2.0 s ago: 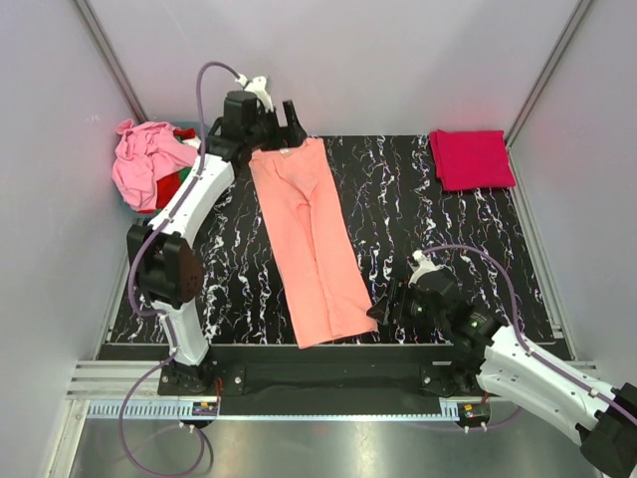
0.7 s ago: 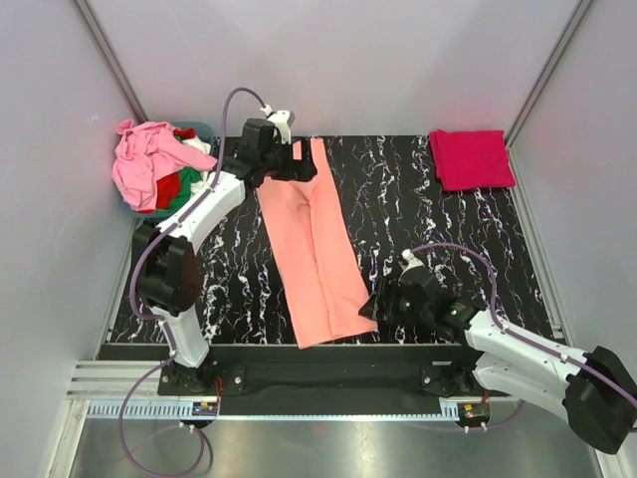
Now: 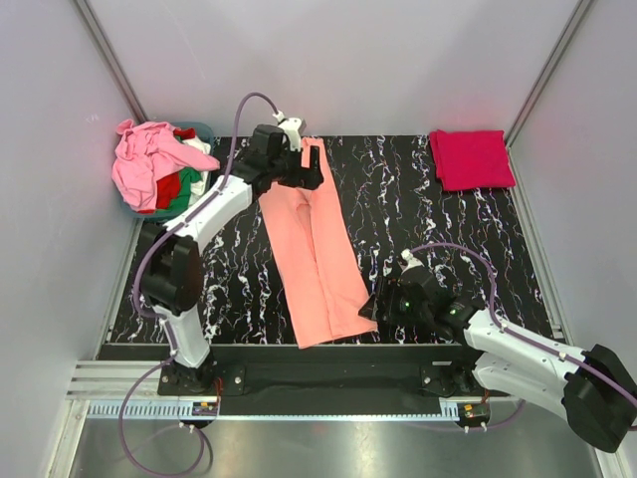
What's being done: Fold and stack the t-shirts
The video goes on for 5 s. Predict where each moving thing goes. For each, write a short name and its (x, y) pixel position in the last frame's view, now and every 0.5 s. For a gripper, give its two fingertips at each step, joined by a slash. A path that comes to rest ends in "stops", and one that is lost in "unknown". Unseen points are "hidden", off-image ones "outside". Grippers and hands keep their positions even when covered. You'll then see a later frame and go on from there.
robot's left gripper: (294, 173)/(323, 179) (314, 202)/(341, 210) (312, 205)/(338, 212) (314, 205)/(340, 212) (305, 210)/(332, 216) (299, 203)/(326, 208) (282, 176)/(313, 181) (269, 166)/(302, 168) (267, 163)/(301, 166) (263, 165)/(298, 167) (245, 215)/(279, 211)

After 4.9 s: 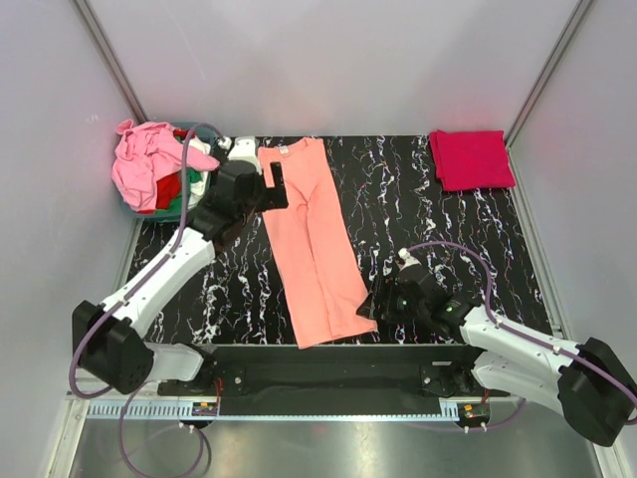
robot's left gripper: (248, 191)/(283, 189) (243, 271)/(275, 265) (262, 328)/(289, 324) (287, 341)/(310, 338) (289, 348)/(306, 346) (289, 346)/(308, 344) (294, 335)/(310, 332) (297, 335)/(307, 334) (302, 335)/(302, 335) stops

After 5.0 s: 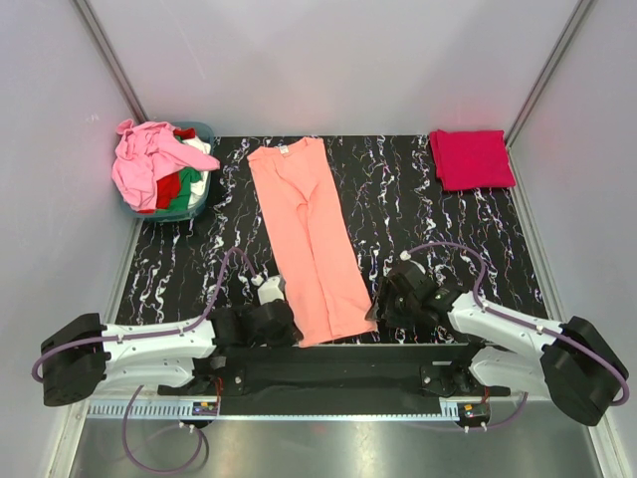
salmon pink t-shirt: (312, 240) (312, 240) (312, 240) (311, 241) (311, 246) (311, 251) (304, 231) (301, 219) stops
robot's left gripper: (301, 335)/(301, 335) (301, 335)/(301, 335) (301, 335)/(301, 335) (302, 337)/(303, 337) (304, 349)/(305, 349) (307, 346)/(308, 346) (295, 311)/(295, 311) (272, 263)/(273, 263) (274, 244)/(274, 244) (262, 236)/(283, 229) (250, 223)/(279, 211)
robot's right gripper: (367, 317)/(386, 323) (370, 322)/(379, 324) (373, 322)/(373, 322) (372, 321)/(372, 321) (374, 325)/(374, 325) (379, 325)/(379, 325) (367, 282)/(367, 282) (354, 232)/(354, 232) (346, 213)/(346, 213) (330, 197)/(344, 200) (349, 204)/(371, 211)

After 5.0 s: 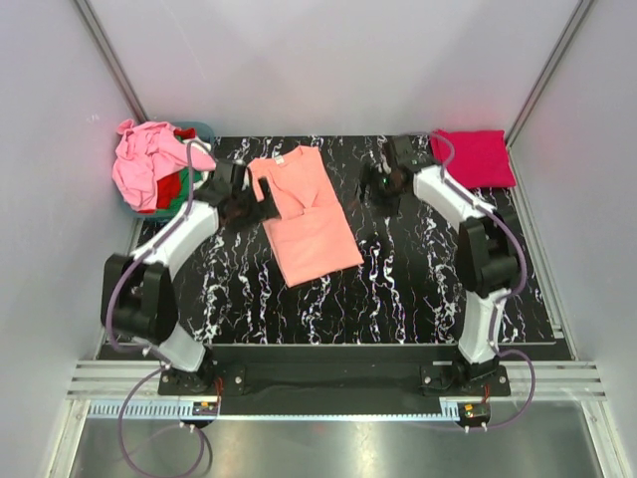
salmon pink t-shirt: (303, 214) (303, 214) (303, 214) (303, 214) (303, 214) (302, 214) (302, 216) (302, 224) (316, 251) (331, 270) (335, 270)
robot's left gripper: (250, 228)/(279, 216) (254, 282)/(281, 271) (270, 283)/(292, 274) (282, 282)/(296, 276) (286, 281)/(298, 277) (286, 281)/(297, 277) (287, 282)/(296, 278) (295, 287)/(295, 287) (303, 325)/(303, 325) (319, 341)/(319, 341) (310, 309)/(310, 309)
robot's right gripper: (350, 209)/(372, 216) (356, 255)/(370, 262) (355, 254)/(363, 259) (355, 255)/(360, 258) (352, 254)/(361, 259) (356, 260)/(365, 265) (356, 260)/(360, 262) (359, 263)/(359, 263) (376, 292)/(376, 292) (396, 314)/(396, 314) (399, 286)/(399, 286)

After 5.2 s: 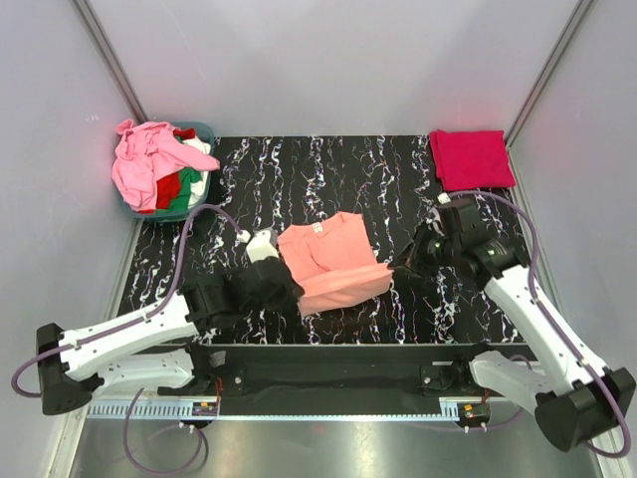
salmon pink t-shirt: (333, 263) (331, 257) (329, 251) (328, 248) (328, 248) (328, 248) (328, 248) (328, 246) (330, 247) (333, 256) (332, 264)
robot's left gripper: (301, 289)/(301, 289) (288, 254)/(288, 254) (269, 229)/(290, 220) (262, 203)/(286, 188) (282, 219)/(302, 209) (288, 222)/(304, 214) (290, 224)/(304, 218) (300, 219)/(300, 219) (304, 214)/(304, 214) (302, 267)/(302, 267) (309, 308)/(309, 308)
robot's right gripper: (391, 266)/(391, 266) (374, 230)/(374, 230) (351, 186)/(367, 195) (342, 170)/(365, 184) (360, 191)/(378, 202) (360, 207)/(371, 213) (358, 204)/(363, 208) (357, 209)/(357, 209) (368, 203)/(368, 203) (388, 254)/(388, 254) (396, 277)/(396, 277)

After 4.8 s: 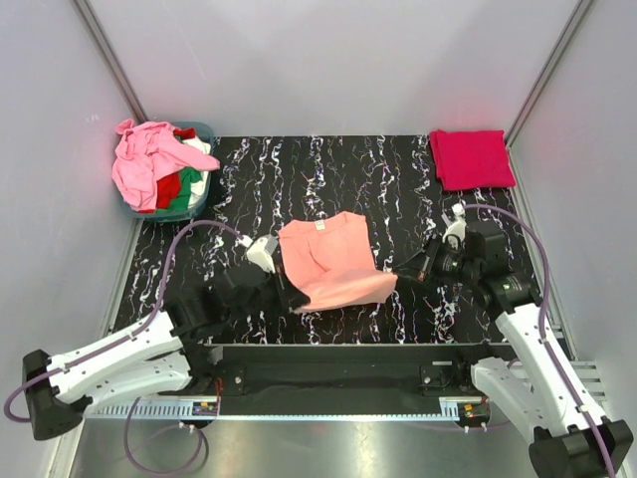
salmon pink t-shirt: (333, 263) (329, 267) (324, 270) (323, 272) (323, 272) (323, 272) (323, 272) (323, 271) (320, 266) (319, 262) (321, 256)
robot's left gripper: (308, 298)/(308, 298) (306, 308)/(306, 308) (288, 287)/(289, 287) (285, 270)/(285, 270) (289, 268)/(290, 268) (291, 268)/(291, 268) (291, 267)/(291, 267) (290, 269)/(291, 269) (287, 250)/(288, 250) (291, 234)/(292, 234) (307, 209)/(308, 209)
robot's right gripper: (395, 270)/(395, 270) (397, 280)/(397, 280) (388, 250)/(388, 250) (374, 235)/(391, 245) (361, 272)/(376, 280) (360, 274)/(368, 279) (364, 283)/(365, 283) (366, 284)/(366, 284) (361, 261)/(361, 261) (362, 246)/(362, 246) (365, 222)/(365, 222)

